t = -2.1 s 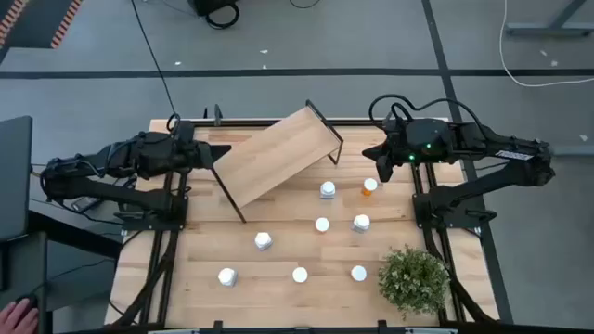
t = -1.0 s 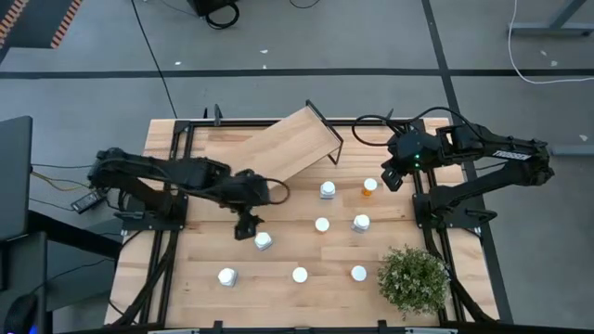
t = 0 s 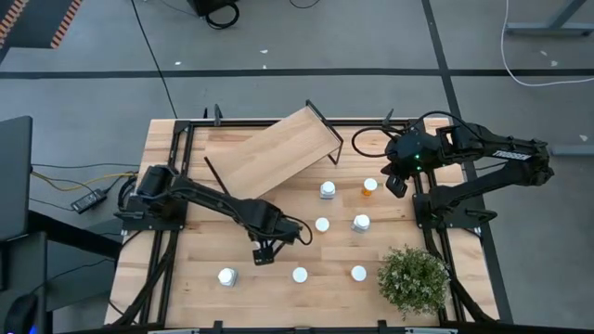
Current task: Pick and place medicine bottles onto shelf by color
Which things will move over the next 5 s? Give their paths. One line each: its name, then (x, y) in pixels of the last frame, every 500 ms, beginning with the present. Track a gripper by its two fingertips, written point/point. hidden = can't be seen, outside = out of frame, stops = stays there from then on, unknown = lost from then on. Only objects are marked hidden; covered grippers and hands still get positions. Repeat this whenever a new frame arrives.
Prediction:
white medicine bottle: (264, 241) hidden hidden hidden (241, 169) (234, 164) (228, 161) stops
robot's left gripper: (260, 229)/(263, 252) (262, 234)/(264, 249) (265, 233)/(267, 244) (270, 192)/(273, 204) (249, 161)/(252, 172) (224, 156)/(228, 166) (223, 154)/(228, 166) (226, 139)/(237, 158) (268, 137)/(278, 154) (275, 146)/(283, 162) (271, 147)/(278, 162)
robot's right gripper: (381, 171)/(382, 171) (381, 171)/(382, 171) (382, 171)/(382, 171) (381, 171)/(381, 171) (381, 171)/(381, 171) (378, 166)/(378, 165) (377, 165)/(377, 165) (377, 165)/(377, 165) (358, 186)/(360, 179) (329, 218)/(332, 204) (320, 232)/(323, 214)

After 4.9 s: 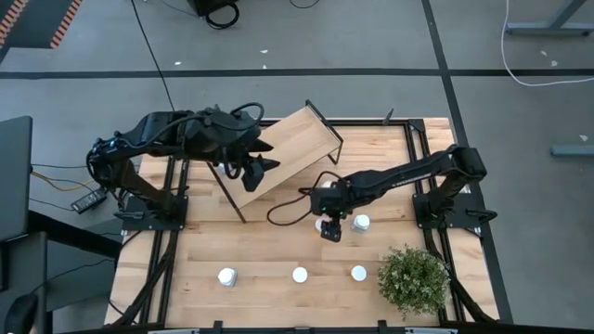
orange pill bottle: (322, 225) hidden hidden hidden (317, 214) hidden hidden hidden (309, 113) stops
robot's right gripper: (322, 229)/(325, 212) (317, 232)/(321, 213) (318, 231)/(323, 212) (320, 231)/(323, 220) (306, 203)/(311, 190) (314, 145)/(321, 135) (313, 131)/(321, 123) (309, 135)/(316, 126) (305, 121)/(313, 112) stops

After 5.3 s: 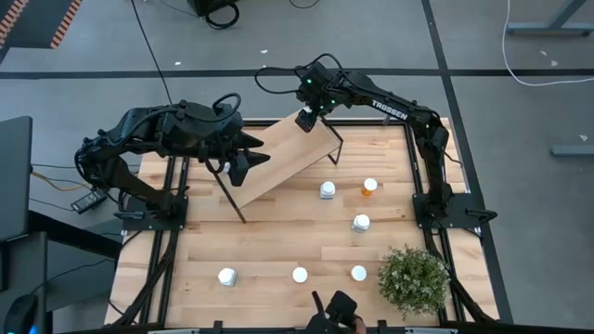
white medicine bottle: (227, 277) (227, 277) (227, 277) (227, 277) hidden hidden hidden hidden (227, 263) (244, 224) (250, 198)
robot's left gripper: (264, 144)/(271, 157) (262, 152)/(268, 166) (255, 196)/(258, 212) (222, 242)/(234, 251) (212, 270)/(232, 276) (215, 272)/(236, 279) (220, 272)/(234, 277) (226, 270)/(237, 277) (220, 251)/(230, 261) (245, 212)/(254, 221) (250, 187)/(257, 196)
robot's right gripper: (301, 119)/(311, 108) (305, 115)/(316, 104) (327, 153)/(337, 140) (336, 175)/(343, 159) (339, 191)/(343, 171) (341, 198)/(343, 178) (341, 198)/(343, 178) (340, 195)/(343, 175) (339, 190)/(343, 170) (338, 186)/(343, 167) (336, 182)/(344, 164)

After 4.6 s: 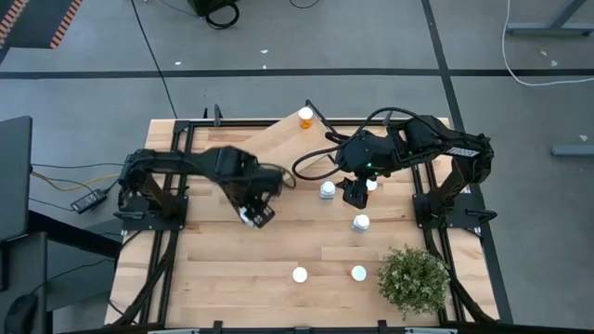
white medicine bottle: (248, 216) (251, 193) (248, 183) stops
robot's left gripper: (247, 204)/(255, 213) (250, 183)/(257, 192) (250, 169)/(254, 180) (246, 171)/(251, 182) (245, 172)/(252, 184) (248, 161)/(260, 179) (286, 161)/(294, 183) (322, 180)/(328, 201) (318, 165)/(324, 186) (314, 167)/(319, 188) (314, 168)/(319, 188)
robot's right gripper: (337, 184)/(343, 165) (336, 181)/(344, 163) (335, 180)/(344, 163) (335, 180)/(344, 164) (336, 182)/(344, 165) (338, 181)/(347, 163) (342, 173)/(350, 155) (363, 157)/(370, 140) (365, 187)/(372, 171) (367, 228)/(372, 210) (364, 230)/(371, 211)

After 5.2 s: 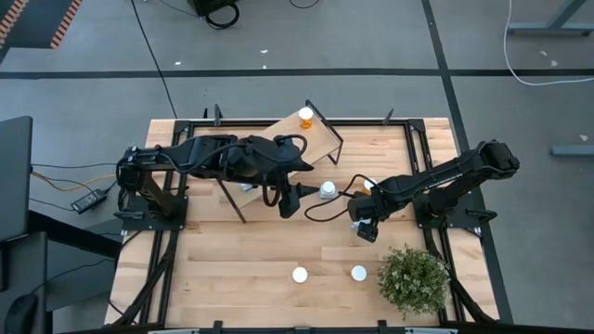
white medicine bottle: (361, 224) (361, 224) (361, 224) (360, 224) (358, 224) (358, 223) (359, 223) (356, 219) (349, 208) (342, 198) (322, 177)
robot's left gripper: (314, 169)/(319, 189) (313, 171)/(318, 189) (309, 173)/(314, 190) (309, 173)/(314, 190) (309, 174)/(314, 191) (309, 175)/(314, 192) (309, 176)/(314, 193) (309, 177)/(314, 193) (307, 179)/(312, 196) (298, 176)/(301, 194) (285, 159)/(288, 178)
robot's right gripper: (364, 228)/(372, 210) (363, 226)/(368, 214) (364, 225)/(368, 216) (357, 229)/(363, 215) (356, 226)/(361, 214) (356, 225)/(361, 212) (360, 227)/(365, 213) (358, 225)/(363, 212) (358, 224)/(362, 215) (345, 212)/(350, 201) (320, 175)/(325, 165)

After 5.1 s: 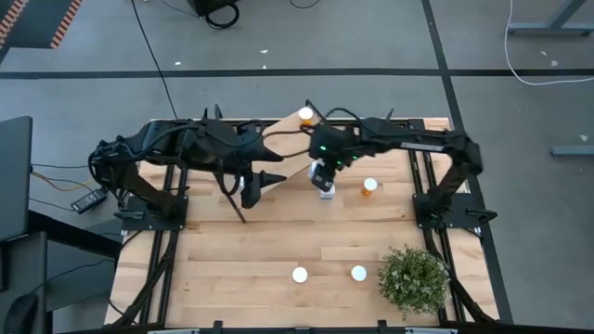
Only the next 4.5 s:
white medicine bottle: (316, 172) (303, 154) stops
robot's left gripper: (284, 160)/(286, 179) (280, 164)/(282, 181) (274, 167)/(276, 182) (272, 155)/(277, 169) (284, 136)/(296, 140) (298, 145)/(316, 144) (290, 146)/(309, 149) (291, 140)/(308, 148) (297, 143)/(313, 153) (294, 138)/(310, 149)
robot's right gripper: (316, 171)/(321, 161) (303, 155)/(308, 145) (300, 154)/(307, 141) (309, 147)/(319, 132) (331, 128)/(342, 114) (342, 127)/(352, 113) (348, 132)/(357, 116) stops

